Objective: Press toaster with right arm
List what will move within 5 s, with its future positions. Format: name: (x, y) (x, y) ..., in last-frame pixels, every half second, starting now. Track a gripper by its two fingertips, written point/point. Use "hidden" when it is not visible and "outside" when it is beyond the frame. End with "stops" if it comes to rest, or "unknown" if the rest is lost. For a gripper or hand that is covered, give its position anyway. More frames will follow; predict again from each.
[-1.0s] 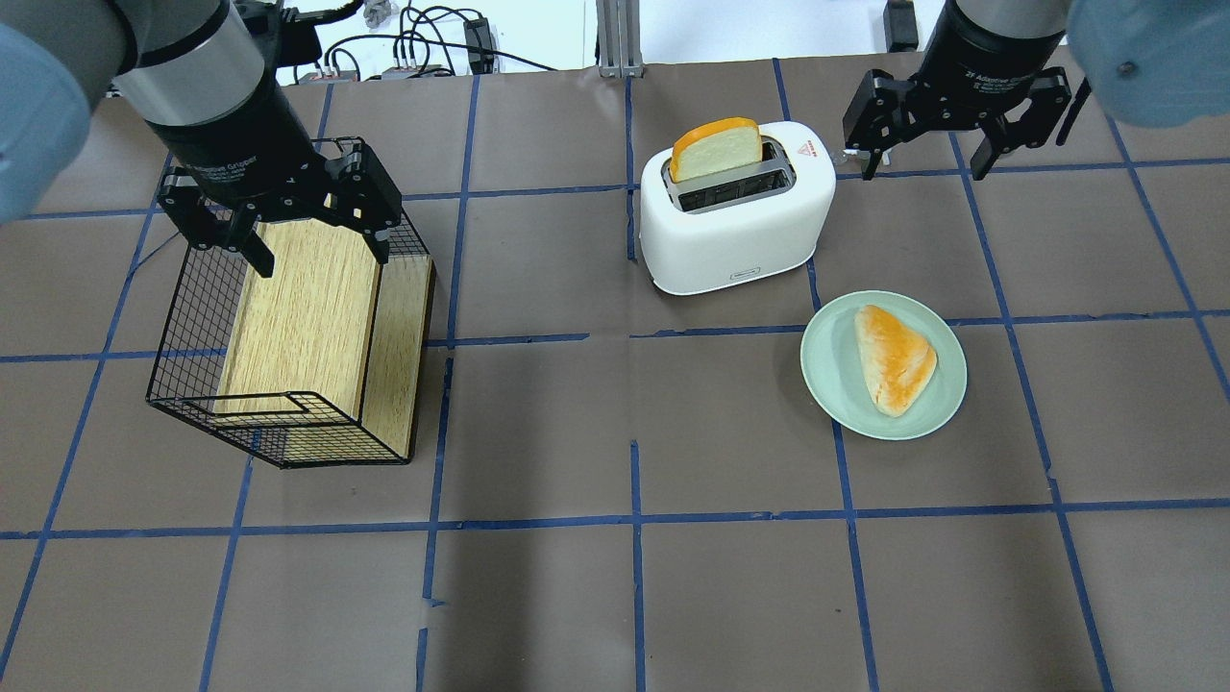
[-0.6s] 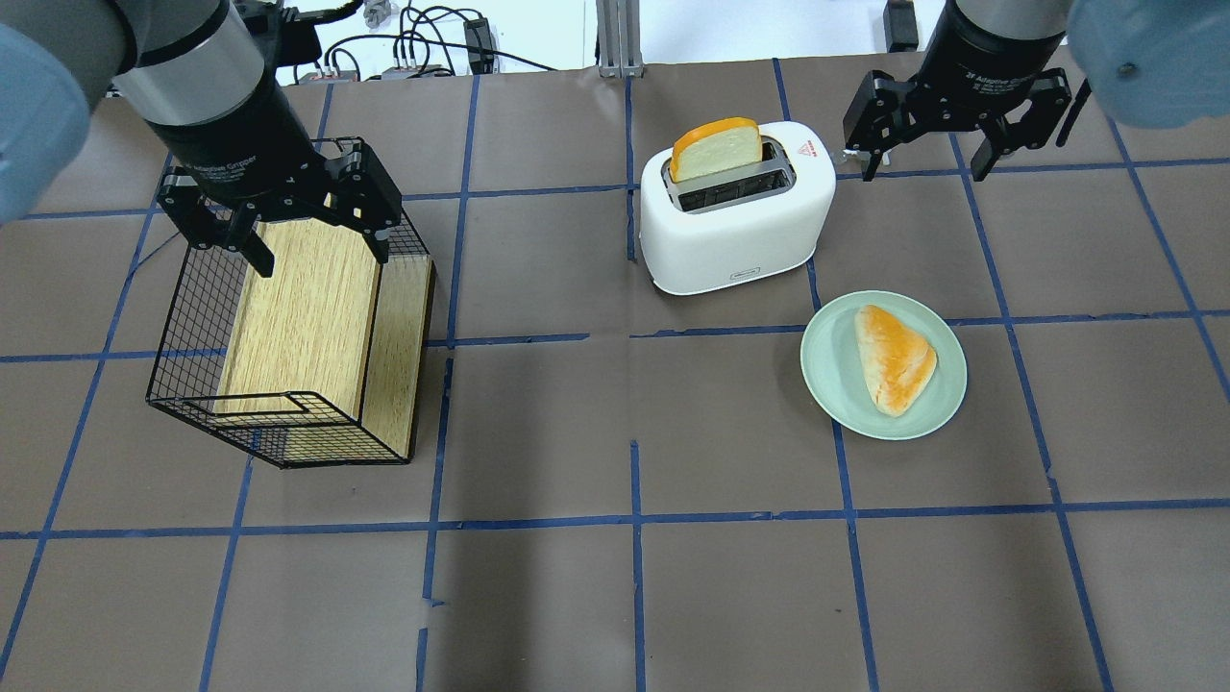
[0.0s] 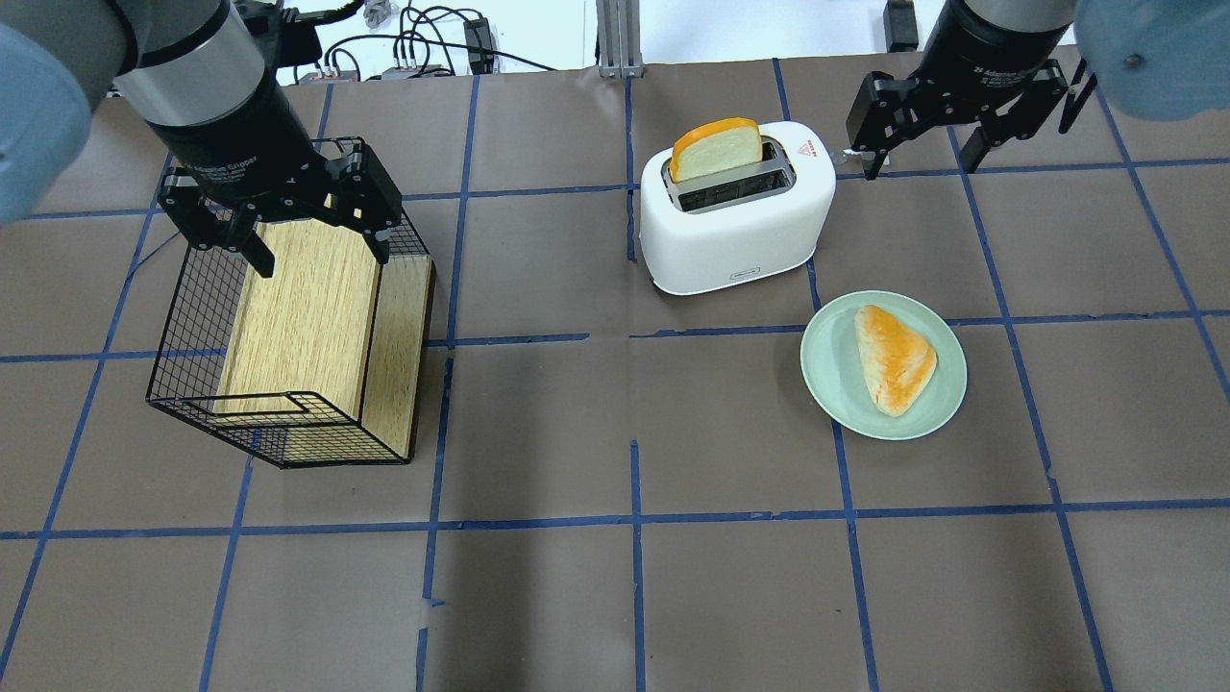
right gripper: (871, 177)/(969, 171) (883, 153)/(917, 153) (883, 139)/(891, 141) (871, 127)/(879, 131) (880, 130)/(888, 134) (867, 123)/(874, 127) (842, 138)/(850, 142) (837, 156)/(844, 161) (836, 166)/(844, 172) (835, 175)/(842, 180) (833, 184)/(840, 188)

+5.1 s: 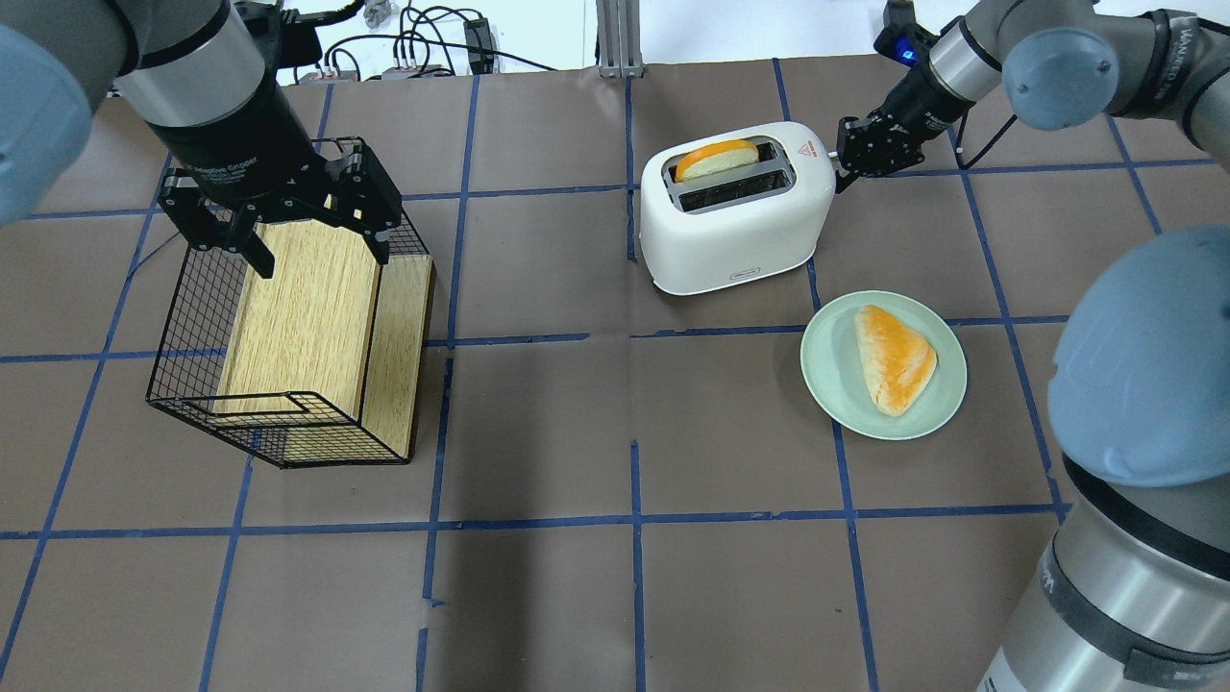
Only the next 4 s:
right gripper: (832, 186)/(840, 190) (831, 188)/(839, 192) (856, 156)/(881, 156) (869, 128)/(926, 119) (859, 122)/(948, 102) (866, 148)/(967, 129) (886, 212)/(996, 197) (892, 243)/(1002, 229) (903, 246)/(1015, 231)

